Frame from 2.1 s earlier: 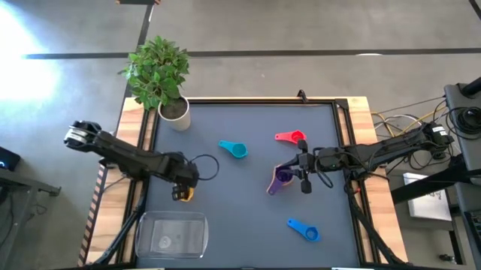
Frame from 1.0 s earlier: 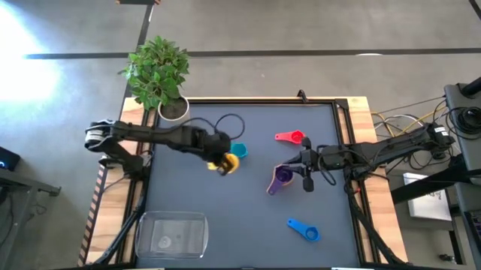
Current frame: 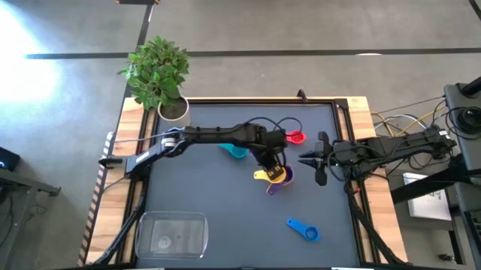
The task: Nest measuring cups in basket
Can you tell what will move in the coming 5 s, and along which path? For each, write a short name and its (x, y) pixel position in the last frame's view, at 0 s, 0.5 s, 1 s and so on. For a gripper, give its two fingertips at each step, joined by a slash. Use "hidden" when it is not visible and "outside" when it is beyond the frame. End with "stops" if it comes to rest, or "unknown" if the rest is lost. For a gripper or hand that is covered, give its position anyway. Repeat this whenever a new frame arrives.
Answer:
yellow measuring cup: (271, 175) (272, 173) (263, 171) (259, 170) (255, 171) (252, 171) (253, 172) (257, 174) stops
purple measuring cup: (282, 178) (282, 178) (282, 178) (282, 178) (273, 178) (264, 177) stops
peach measuring cup: (281, 178) (281, 178) (281, 178) (281, 178) (273, 177) (264, 177) stops
robot's left gripper: (271, 169)/(271, 169) (271, 166)/(271, 166) (263, 166)/(263, 166) (258, 166)/(258, 166) (248, 169)/(248, 169) (247, 166)/(247, 166) (253, 168)/(253, 168) (255, 167)/(258, 170) (248, 150)/(251, 155) (239, 145)/(242, 150) (230, 139)/(233, 144)
robot's right gripper: (299, 160)/(300, 157) (302, 170)/(302, 167) (299, 171)/(300, 170) (294, 177)/(294, 177) (275, 180)/(275, 180) (279, 179)/(279, 179) (287, 170)/(287, 170) (290, 170)/(290, 170) stops

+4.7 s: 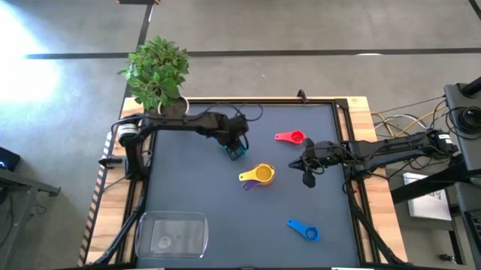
teal measuring cup: (234, 149) (234, 149) (233, 149) (232, 151) (248, 160) (255, 170) (257, 174) stops
robot's left gripper: (232, 141)/(235, 146) (232, 138)/(235, 144) (230, 139)/(234, 147) (233, 147)/(233, 147) (250, 152)/(250, 152) (256, 166)/(256, 166) (256, 170)/(257, 170) (255, 167)/(258, 171) (251, 157)/(255, 163) (245, 162)/(247, 167) (232, 155)/(233, 159)
robot's right gripper: (289, 166)/(289, 166) (289, 166)/(289, 166) (289, 166)/(289, 166) (289, 166)/(289, 166) (289, 164)/(289, 164) (295, 155)/(295, 155) (295, 155)/(295, 155) (295, 155)/(295, 155) (295, 156)/(295, 156) (295, 154)/(295, 153) (295, 143)/(297, 139)

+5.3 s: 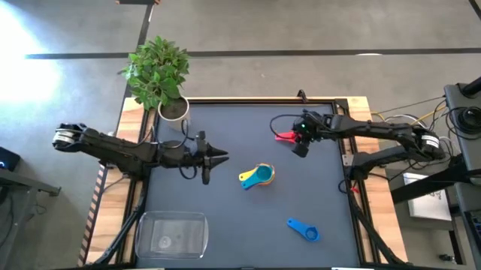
red measuring cup: (292, 137) (292, 137) (294, 136) (293, 134) (292, 134) (281, 145) (271, 157) (262, 167) (259, 172) stops
robot's left gripper: (227, 154)/(228, 158) (212, 150)/(212, 154) (211, 150)/(211, 154) (212, 152)/(212, 155) (212, 152)/(212, 155) (212, 152)/(212, 155) (212, 152)/(213, 156) (212, 150)/(212, 153) (212, 150)/(212, 153) (212, 151)/(212, 154) (216, 157)/(216, 160)
robot's right gripper: (295, 138)/(298, 133) (297, 138)/(299, 133) (300, 141)/(302, 136) (297, 139)/(299, 134) (294, 138)/(296, 133) (293, 136)/(294, 135) (278, 149)/(278, 149) (270, 179)/(270, 179) (267, 183)/(266, 180) (268, 182)/(264, 175) (282, 181)/(280, 175)

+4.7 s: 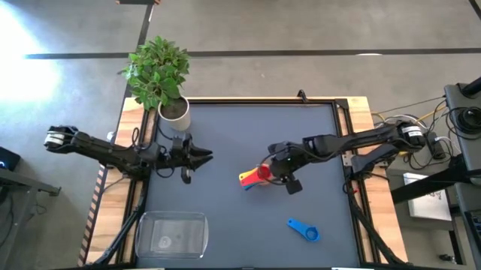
blue measuring cup: (304, 230) (304, 230) (304, 230) (304, 230) (304, 230) (299, 226) (282, 198) (264, 178) (262, 177) (260, 175) (258, 173)
robot's left gripper: (213, 153)/(213, 156) (219, 160)/(219, 163) (220, 164)/(220, 167) (222, 164)/(222, 167) (228, 167)/(227, 170) (227, 168)/(227, 171) (218, 158)/(217, 162) (213, 159)/(213, 163) stops
robot's right gripper: (271, 181)/(268, 174) (288, 186)/(287, 180) (304, 205)/(303, 198) (312, 227)/(310, 218) (312, 232)/(311, 223) (306, 224)/(306, 224) (289, 197)/(289, 197) (268, 177)/(268, 176) (260, 168)/(260, 168) stops

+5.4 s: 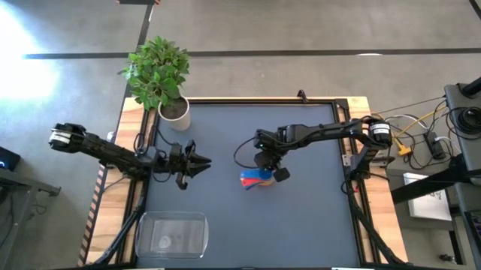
robot's left gripper: (212, 161)/(211, 165) (212, 161)/(211, 164) (213, 158)/(212, 161) (225, 158)/(226, 161) (240, 157)/(241, 158) (247, 160)/(247, 160) (246, 168)/(246, 168) (247, 174)/(247, 174) (242, 165)/(242, 165) (245, 167)/(245, 167) (250, 168)/(251, 172)
robot's right gripper: (263, 170)/(261, 168) (259, 168)/(256, 161) (260, 181)/(257, 176) (267, 196)/(264, 192) (265, 200)/(264, 199) (258, 193)/(258, 193) (254, 188)/(254, 188) (250, 185)/(250, 185) (258, 195)/(258, 195) (275, 187)/(275, 187) (285, 180)/(285, 180)

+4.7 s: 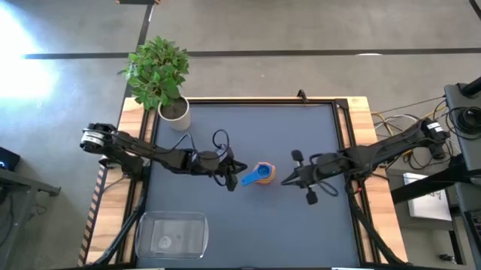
robot's left gripper: (247, 166)/(247, 166) (248, 167)/(253, 176) (247, 166)/(255, 180) (244, 166)/(252, 180) (243, 168)/(251, 182) (243, 168)/(250, 181) (247, 169)/(254, 182) (244, 165)/(254, 181) (245, 168)/(255, 185) (249, 171)/(256, 182) (249, 175)/(253, 180)
robot's right gripper: (281, 184)/(281, 184) (287, 178)/(287, 178) (287, 173)/(287, 173) stops

